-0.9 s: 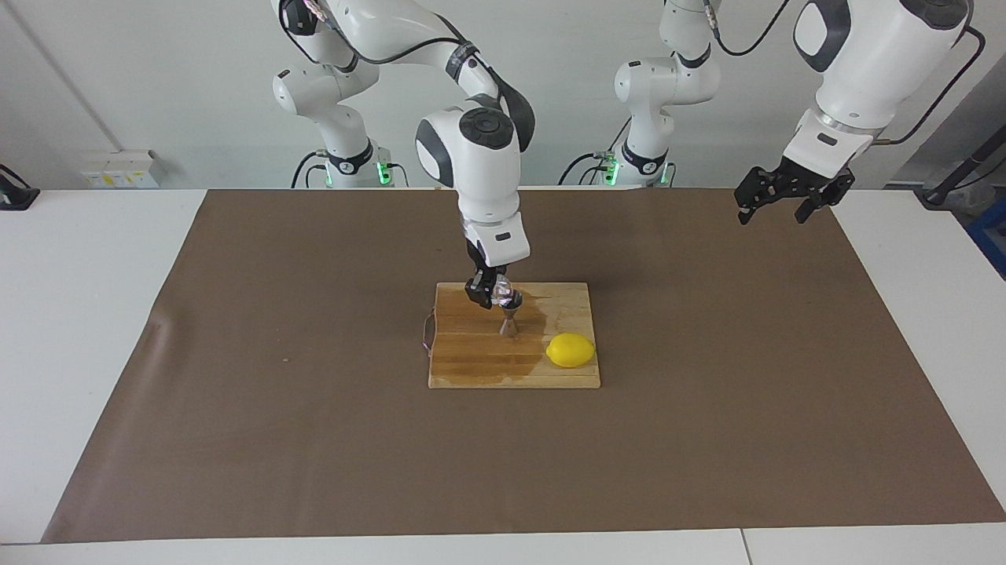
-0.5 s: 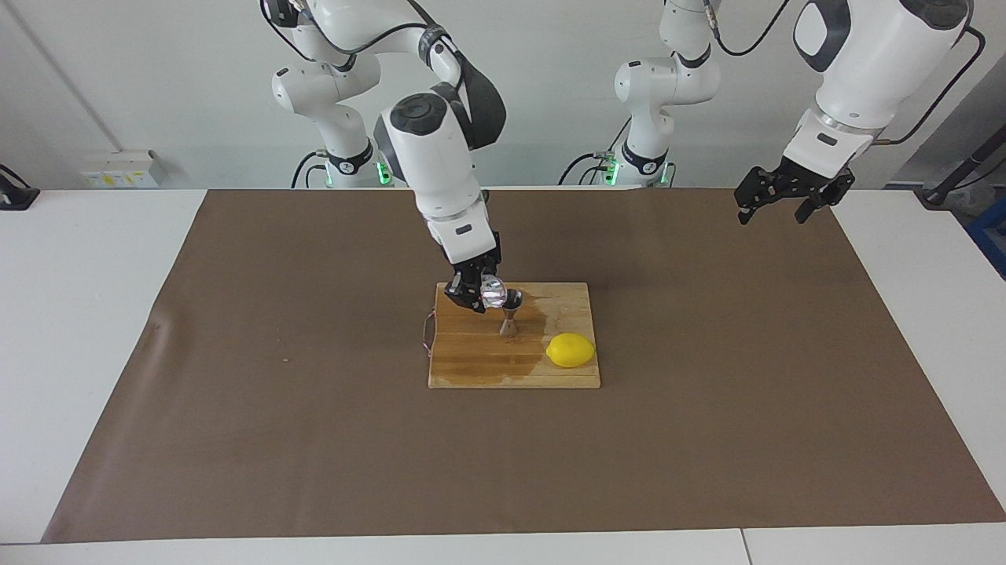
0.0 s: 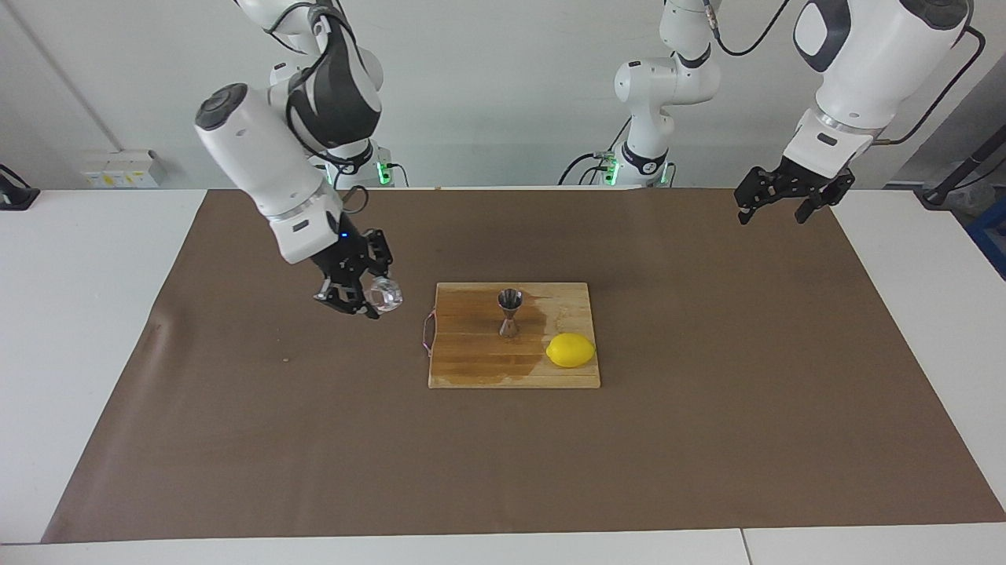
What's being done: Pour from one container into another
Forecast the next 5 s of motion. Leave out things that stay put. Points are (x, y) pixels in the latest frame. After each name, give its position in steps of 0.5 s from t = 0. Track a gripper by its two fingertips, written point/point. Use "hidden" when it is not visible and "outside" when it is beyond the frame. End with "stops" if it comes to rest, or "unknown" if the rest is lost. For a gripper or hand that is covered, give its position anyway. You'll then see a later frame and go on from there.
small clear glass: (383, 293) (258, 298) (227, 305) (250, 328) (274, 343) stops
robot's right gripper: (377, 316)/(392, 294) (254, 319)/(272, 296) (226, 322)/(241, 301) (262, 357)/(274, 335) (278, 360)/(289, 339) (284, 354)/(294, 334) (280, 355)/(291, 335) (269, 363)/(289, 326) (260, 368)/(290, 326) (252, 346)/(292, 308) (214, 323)/(265, 299)

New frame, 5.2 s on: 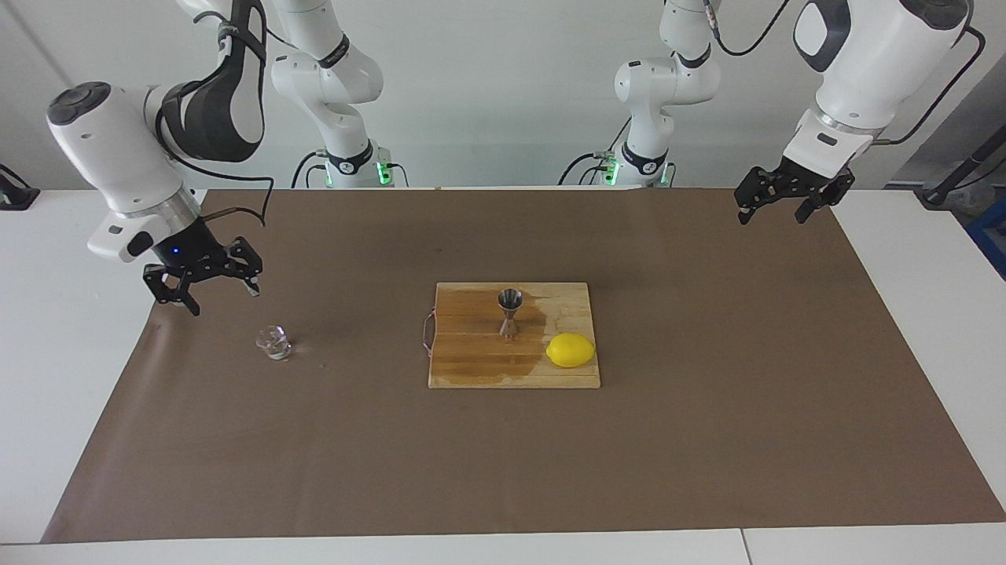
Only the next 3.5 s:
robot's right gripper: (199, 311)/(254, 293) (165, 254)/(227, 244) (161, 186)/(219, 184) (158, 170)/(217, 169) (163, 172)/(221, 171) (156, 179)/(217, 181) (166, 184)/(226, 185) (170, 188)/(228, 191)

